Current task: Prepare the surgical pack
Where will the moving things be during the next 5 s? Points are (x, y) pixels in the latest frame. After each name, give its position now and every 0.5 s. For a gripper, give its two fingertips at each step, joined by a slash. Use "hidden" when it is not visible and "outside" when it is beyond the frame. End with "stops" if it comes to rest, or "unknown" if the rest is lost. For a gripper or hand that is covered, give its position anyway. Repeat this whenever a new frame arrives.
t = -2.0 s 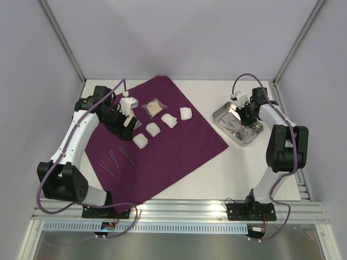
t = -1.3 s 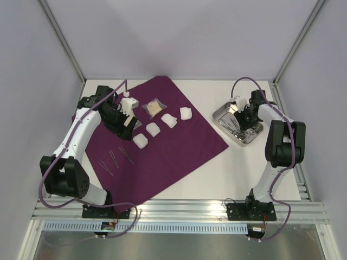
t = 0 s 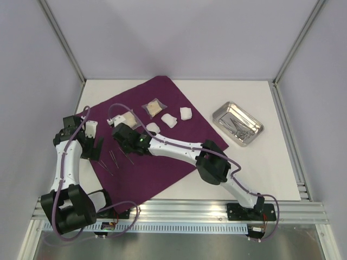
long steel tweezers: (126, 155) (126, 155) (126, 155) (171, 134) (227, 108) (236, 115) (237, 119) (237, 122) stops
robot's left gripper: (78, 157)/(96, 160) (82, 156)/(100, 158) (83, 155)/(101, 158) (82, 141)/(100, 144) (108, 124)/(122, 130) (114, 126)/(127, 132) (113, 127)/(126, 133) (112, 126)/(126, 133) (108, 126)/(122, 133) (100, 133)/(111, 132) (107, 152)/(114, 151)
robot's right gripper: (126, 146)/(128, 145) (126, 154)/(129, 152) (128, 154)/(128, 154) (137, 137)/(137, 137) (228, 109)/(228, 109) (240, 116)/(240, 116) (246, 121)/(246, 121) (245, 123)/(246, 122) (245, 119)/(248, 117) (242, 104)/(247, 103) (237, 109)/(242, 109)

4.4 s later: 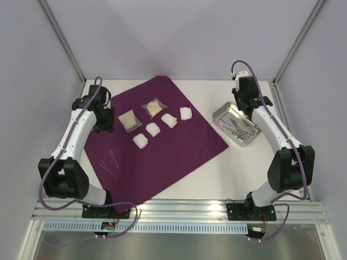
pointed steel tweezers: (114, 159) (114, 159) (114, 159) (114, 159) (114, 159) (114, 159) (113, 160) (117, 151) (118, 133) (110, 133) (104, 138)
robot's left gripper: (100, 132)/(111, 132) (106, 152)/(114, 151) (108, 156)/(113, 154) (108, 157)/(112, 156) (109, 158)/(112, 156) (110, 159)/(113, 158) (112, 158)/(112, 158) (115, 150)/(115, 150) (119, 130)/(119, 130) (105, 129)/(105, 129) (102, 135)/(102, 135)
robot's right gripper: (243, 104)/(248, 103) (237, 109)/(242, 108) (236, 111)/(242, 111) (237, 111)/(242, 110) (237, 111)/(242, 110) (237, 111)/(242, 110) (237, 112)/(242, 112) (221, 115)/(226, 114) (173, 126)/(184, 115) (122, 144)/(132, 132) (110, 146)/(117, 137)

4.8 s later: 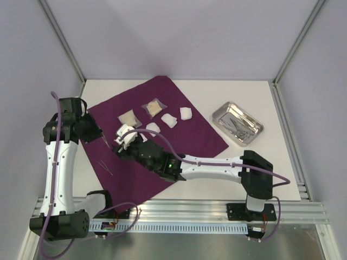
pointed steel tweezers: (104, 137) (104, 139) hidden hidden hidden hidden hidden hidden (205, 97) (224, 107) (240, 116)
robot's left gripper: (102, 134)/(102, 134) (102, 135)/(102, 135) (103, 136)/(103, 136) (104, 136)/(104, 136) (104, 136)/(104, 136) (104, 136)/(106, 134) (101, 134)/(108, 129) (94, 121)/(103, 115) (99, 110)/(108, 107) (109, 113)/(117, 113) (111, 114)/(119, 113)
robot's right gripper: (113, 144)/(122, 134) (106, 148)/(114, 139) (103, 146)/(109, 139) (106, 142)/(109, 138) (110, 140)/(110, 139) (112, 138)/(112, 138) (114, 135)/(114, 135) (126, 138)/(126, 138) (186, 104)/(186, 104) (242, 116)/(242, 116) (248, 123)/(248, 123)

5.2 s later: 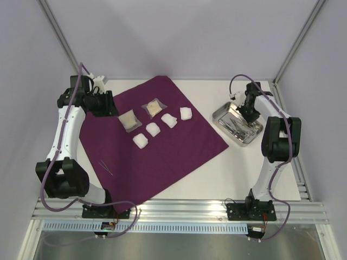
pointed steel tweezers: (241, 118) (238, 120) (237, 120) (235, 123) (235, 124) (235, 124) hidden hidden hidden hidden (235, 124)
robot's left gripper: (112, 114)/(119, 114) (112, 113)/(119, 113) (112, 113)/(119, 113) (112, 113)/(119, 112) (111, 113)/(119, 113) (106, 113)/(115, 112) (100, 136)/(109, 136) (98, 146)/(105, 145) (96, 149)/(102, 147) (100, 153)/(105, 150) (90, 161)/(94, 158)
robot's right gripper: (249, 124)/(249, 124) (249, 127)/(249, 127) (250, 128)/(250, 128) (247, 129)/(247, 129) (247, 129)/(248, 128) (245, 124)/(251, 119) (244, 111)/(254, 106) (229, 119)/(239, 119) (205, 124)/(212, 125) (201, 120)/(207, 121) (198, 107)/(203, 108)

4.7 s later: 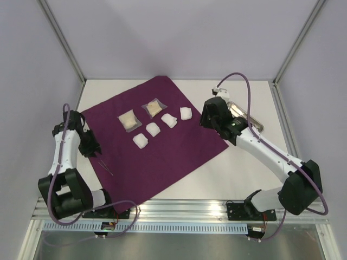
thin steel tweezers: (106, 167) (106, 167) (106, 167) (106, 168) (104, 167) (99, 162) (95, 147) (95, 132) (97, 123) hidden hidden
robot's left gripper: (96, 156)/(101, 153) (92, 164)/(95, 161) (96, 168)/(99, 165) (100, 167)/(102, 165) (100, 167)/(100, 167) (94, 159)/(94, 159) (91, 144)/(91, 144) (89, 122)/(89, 122) (95, 120)/(95, 120) (99, 120)/(99, 120) (101, 121)/(101, 121)
robot's right gripper: (200, 119)/(205, 120) (196, 101)/(200, 102) (194, 102)/(199, 102) (196, 102)/(201, 102) (205, 108)/(210, 108) (206, 115)/(211, 115) (182, 111)/(189, 110) (119, 117)/(129, 111) (99, 130)/(107, 118) (104, 128)/(109, 122) (110, 128)/(111, 126)

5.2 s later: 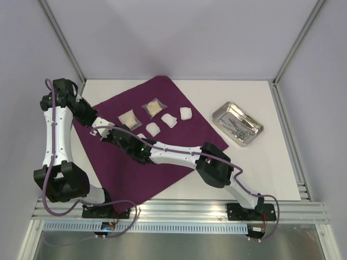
thin steel tweezers: hidden hidden hidden hidden hidden (234, 103) (236, 109) (238, 116) (240, 121) (240, 123) (240, 125)
robot's left gripper: (103, 122)/(103, 122) (103, 121)/(103, 121) (102, 122)/(104, 119) (100, 118)/(103, 116) (89, 114)/(92, 111) (89, 108)/(92, 106) (91, 107)/(94, 104) (91, 107)/(94, 104) (91, 107)/(94, 104) (90, 107)/(94, 105) (88, 108)/(93, 105)
robot's right gripper: (109, 126)/(110, 124) (111, 125)/(111, 125) (112, 123)/(112, 123) (117, 124)/(117, 124) (146, 115)/(146, 115) (232, 104)/(232, 104) (245, 125)/(245, 125) (246, 127)/(246, 127) (246, 127)/(246, 127) (246, 127)/(249, 126) (244, 112)/(252, 108)

